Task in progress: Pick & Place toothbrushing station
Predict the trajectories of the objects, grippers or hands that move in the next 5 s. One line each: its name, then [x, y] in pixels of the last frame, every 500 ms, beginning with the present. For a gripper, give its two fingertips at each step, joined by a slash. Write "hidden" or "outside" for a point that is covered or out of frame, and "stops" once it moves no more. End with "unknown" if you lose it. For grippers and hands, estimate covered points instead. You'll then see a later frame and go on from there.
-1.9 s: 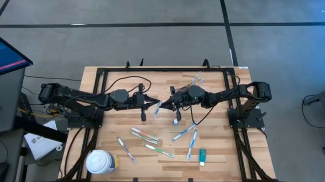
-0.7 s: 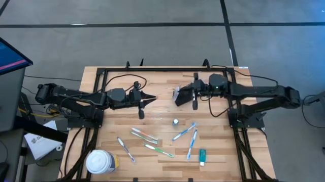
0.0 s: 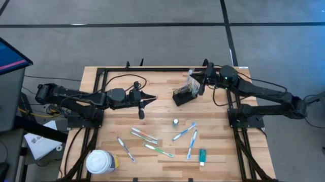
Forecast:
light blue toothbrush: [189, 79] [190, 75] [192, 76] [194, 77] [195, 78] [195, 80] [195, 81] [195, 82] [194, 84] [192, 85] [191, 85]
robot's right gripper: [190, 74]/[190, 74] [192, 71]/[192, 71] [194, 72]/[194, 72] [196, 73]/[196, 73] [196, 75]/[196, 75] [196, 76]/[196, 76] [196, 78]/[196, 78] [195, 80]/[196, 77] [194, 77]/[197, 73] [195, 87]/[196, 82] [200, 110]/[199, 106]

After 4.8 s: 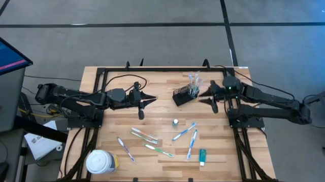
robot's right gripper: [198, 101]/[198, 97] [200, 114]/[200, 111] [200, 120]/[200, 117] [199, 123]/[199, 120] [198, 125]/[198, 122] stops

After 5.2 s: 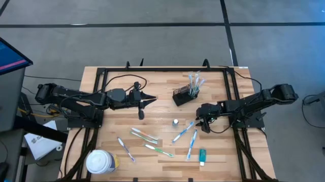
blue and white toothbrush: [183, 132] [183, 132] [182, 131] [183, 128] [185, 125] [186, 116] [183, 101] [182, 88] [181, 85] stops
robot's right gripper: [196, 125]/[196, 120] [193, 126]/[194, 120] [192, 124]/[193, 122] [192, 123]/[192, 123] [190, 116]/[190, 116] [188, 104]/[188, 104] [189, 90]/[189, 90] [190, 77]/[190, 77] [188, 73]/[188, 73] stops

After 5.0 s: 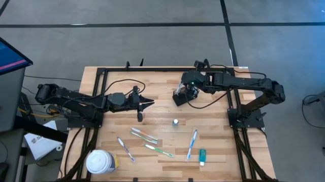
robot's right gripper: [187, 74]/[187, 74] [186, 75]/[186, 75] [186, 75]/[186, 75] [181, 78]/[181, 78] [181, 80]/[181, 80] [180, 84]/[180, 84] [182, 86]/[184, 81] [186, 87]/[187, 82] [192, 103]/[193, 98] [196, 119]/[196, 114] [194, 137]/[193, 132]

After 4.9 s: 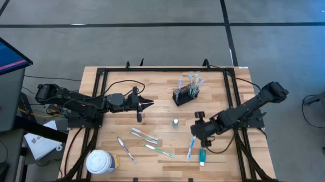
robot's right gripper: [194, 134]/[193, 129] [194, 145]/[193, 141] [193, 153]/[191, 149] [192, 154]/[190, 150] [192, 156]/[190, 152] [192, 156]/[189, 149] [192, 152]/[189, 147] [192, 150]/[189, 146] [194, 147]/[191, 143] [191, 146]/[190, 144] [190, 144]/[190, 144]

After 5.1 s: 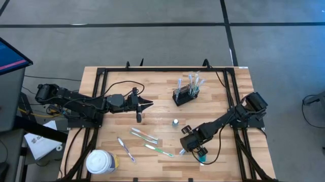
blue and white toothbrush: [190, 142] [190, 136] [193, 121] [197, 105] [196, 98] [194, 98] [192, 99] [190, 100] stops
robot's left gripper: [153, 102]/[153, 104] [153, 102]/[153, 104] [153, 102]/[153, 104] [153, 102]/[153, 104] [153, 102]/[154, 103] [161, 97]/[162, 98] [174, 95]/[175, 97] [176, 92]/[177, 97] [179, 92]/[180, 98] [182, 92]/[184, 98] [183, 95]/[183, 96]
robot's right gripper: [190, 144]/[190, 144] [189, 137]/[189, 137] [192, 121]/[192, 121] [193, 105]/[193, 104] [191, 96]/[191, 96] [190, 96]/[190, 96] [185, 97]/[185, 97] stops

